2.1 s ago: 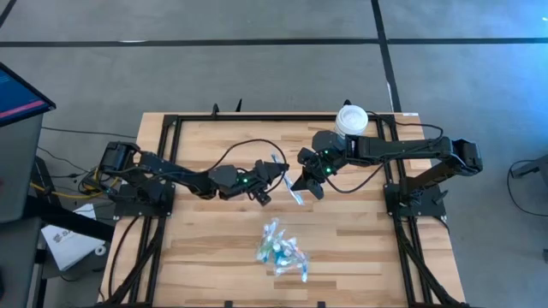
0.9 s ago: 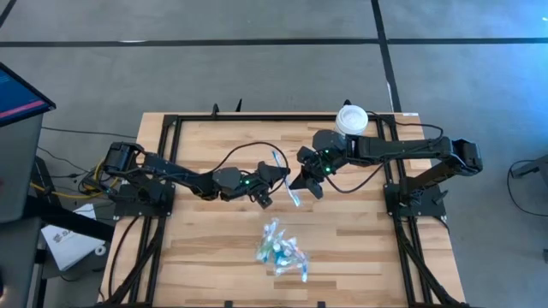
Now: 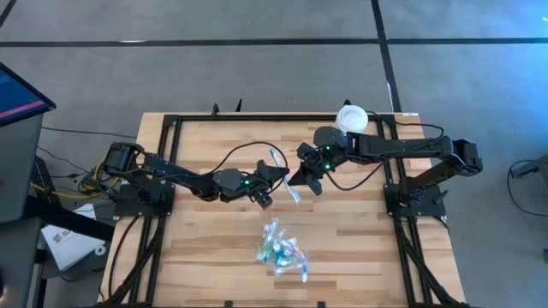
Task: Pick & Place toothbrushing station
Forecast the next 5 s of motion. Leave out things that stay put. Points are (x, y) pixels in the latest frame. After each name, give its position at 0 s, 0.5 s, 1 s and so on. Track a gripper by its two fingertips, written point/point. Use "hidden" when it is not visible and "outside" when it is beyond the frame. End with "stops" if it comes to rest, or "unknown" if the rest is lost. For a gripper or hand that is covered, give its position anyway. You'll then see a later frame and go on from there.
wrapped blue toothbrush: (285, 176) (284, 175) (283, 172) (281, 169) (279, 170) (271, 175) (263, 186) (259, 200) (254, 214) (251, 227) (255, 240)
robot's left gripper: (289, 168)/(288, 169) (287, 166)/(287, 167) (285, 164)/(285, 165) (283, 162)/(283, 164) (281, 162)/(281, 164) (273, 173)/(274, 176) (264, 184)/(264, 187) (259, 201)/(259, 204) (256, 216)/(256, 219) (257, 232)/(257, 234) (259, 245)/(259, 246)
robot's right gripper: (288, 184)/(288, 184) (290, 188)/(290, 185) (297, 184)/(296, 180) (304, 185)/(304, 181) stops

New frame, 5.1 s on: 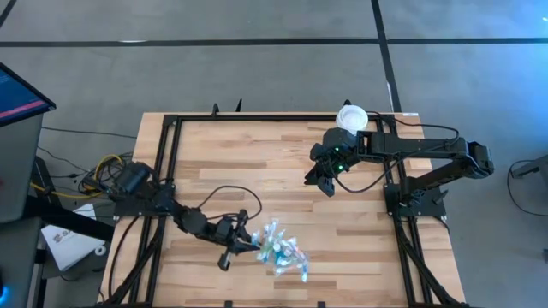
wrapped blue toothbrush: (256, 242) (256, 248) (262, 247) (265, 248) (267, 249) stops
robot's left gripper: (261, 246)/(260, 248) (261, 249)/(260, 252) (265, 249)/(264, 251) (268, 250)/(268, 251) (267, 251)/(267, 252) stops

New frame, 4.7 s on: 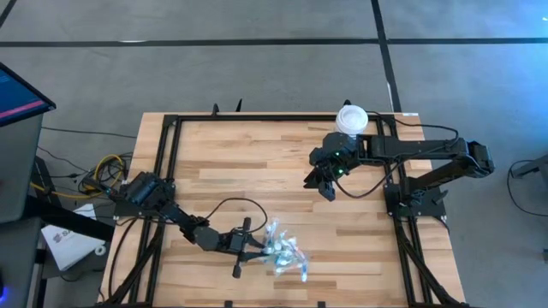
robot's left gripper: (269, 250)/(269, 254) (270, 248)/(268, 255) (269, 250)/(269, 252) (267, 249)/(267, 250) (267, 248)/(267, 249) (267, 248)/(267, 249) (266, 246)/(266, 250) (266, 244)/(266, 251) (263, 236)/(263, 243) (261, 214)/(261, 221) (249, 185)/(250, 192)
robot's right gripper: (304, 187)/(304, 182) (304, 187)/(304, 182) (304, 187)/(304, 182) (304, 187)/(304, 182) (304, 187)/(304, 182) (304, 187)/(304, 182) (304, 187)/(304, 182) (303, 186)/(303, 181) (300, 183)/(300, 178) (292, 173)/(291, 167) (289, 169)/(289, 163)

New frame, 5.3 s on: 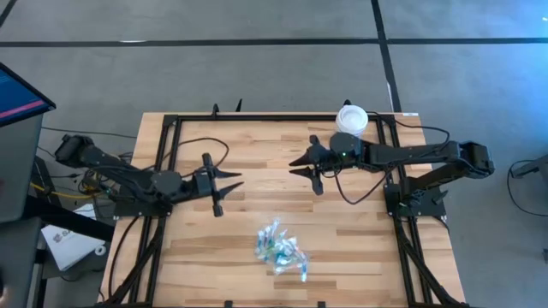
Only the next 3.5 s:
robot's left gripper: (243, 175)/(244, 182) (225, 170)/(226, 176) (225, 166)/(226, 173) (223, 168)/(225, 174) (221, 171)/(222, 177) (216, 173)/(217, 178) stops
robot's right gripper: (289, 171)/(289, 165) (290, 165)/(291, 160) (306, 168)/(306, 162) (323, 170)/(323, 164) (324, 172)/(324, 167) (326, 177)/(325, 172) (331, 173)/(331, 167) (342, 174)/(342, 169)

